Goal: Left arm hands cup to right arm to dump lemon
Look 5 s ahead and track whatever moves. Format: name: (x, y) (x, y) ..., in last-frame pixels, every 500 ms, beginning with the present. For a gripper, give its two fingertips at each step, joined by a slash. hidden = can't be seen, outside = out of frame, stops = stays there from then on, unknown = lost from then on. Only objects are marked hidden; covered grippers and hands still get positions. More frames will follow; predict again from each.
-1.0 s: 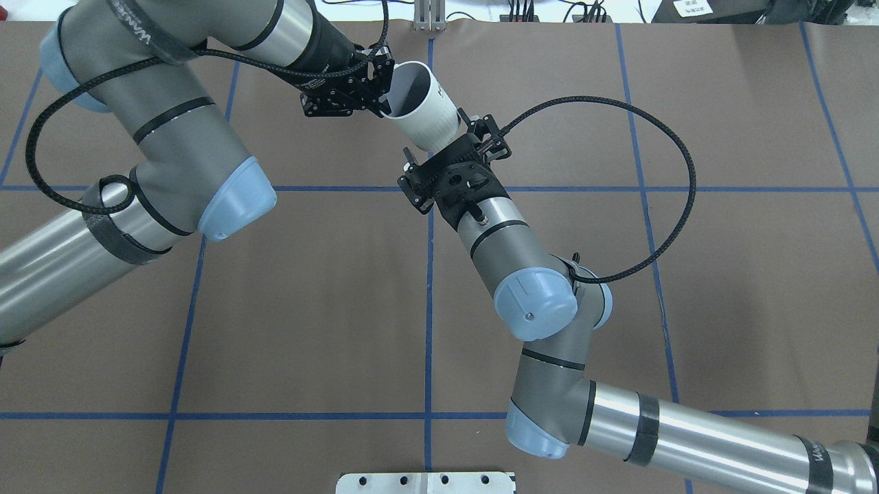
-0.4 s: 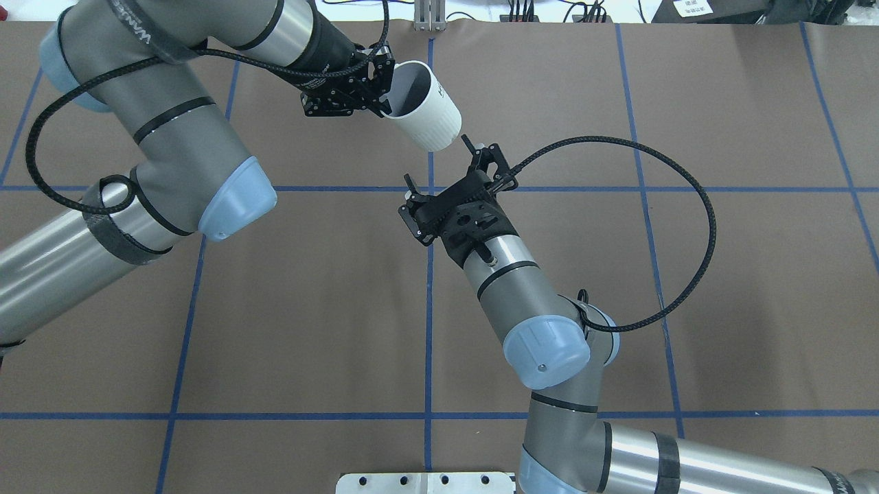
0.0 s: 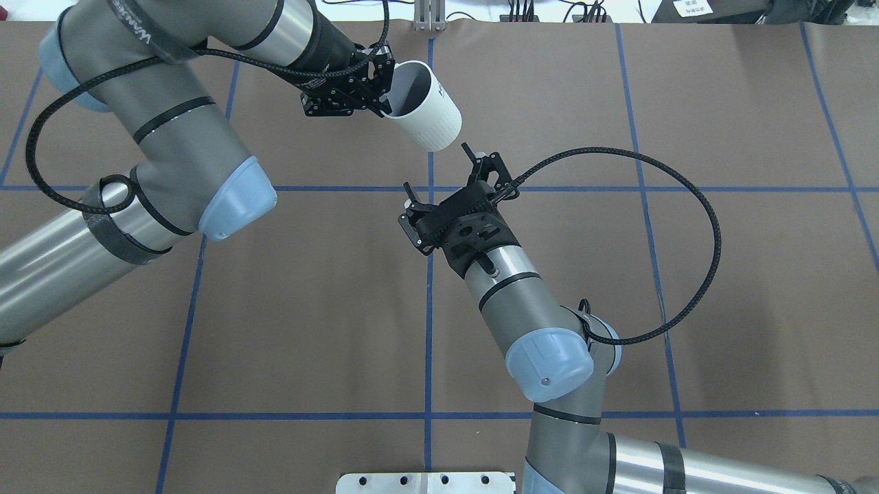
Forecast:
white mug: (422, 106) (422, 106) (416, 102) (404, 100) (367, 108) (331, 116) (233, 143) (131, 187) (93, 210) (85, 222) (78, 232)
robot's left gripper: (384, 109)/(386, 108) (384, 109)/(385, 108) (378, 106)/(380, 105) (372, 102)/(374, 101) (358, 103)/(360, 102) (300, 115)/(301, 114) (198, 138)/(200, 138) (92, 176)/(94, 176) (50, 204)/(51, 205) (45, 204)/(59, 207) outside/(26, 175)
robot's right gripper: (408, 179)/(462, 144) (414, 159)/(471, 125) (449, 116)/(505, 83) (491, 112)/(547, 78) (532, 96)/(586, 65) (610, 81)/(663, 57) (702, 69)/(759, 59) (796, 84)/(852, 69) (855, 133)/outside (861, 143)/outside (862, 144)/outside

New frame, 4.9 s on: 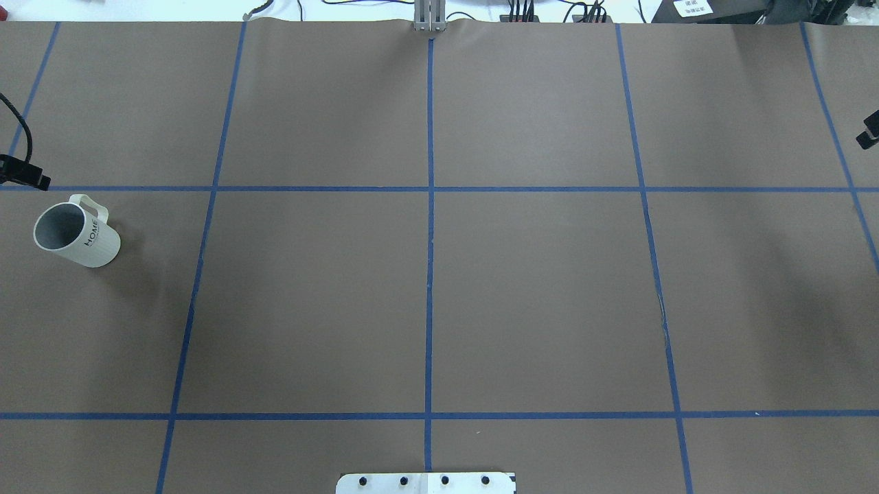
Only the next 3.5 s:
robot's left gripper: outside/(37, 179) outside outside outside outside stops
robot's right gripper: (862, 144)/outside (866, 150)/outside (875, 164)/outside outside outside outside outside outside

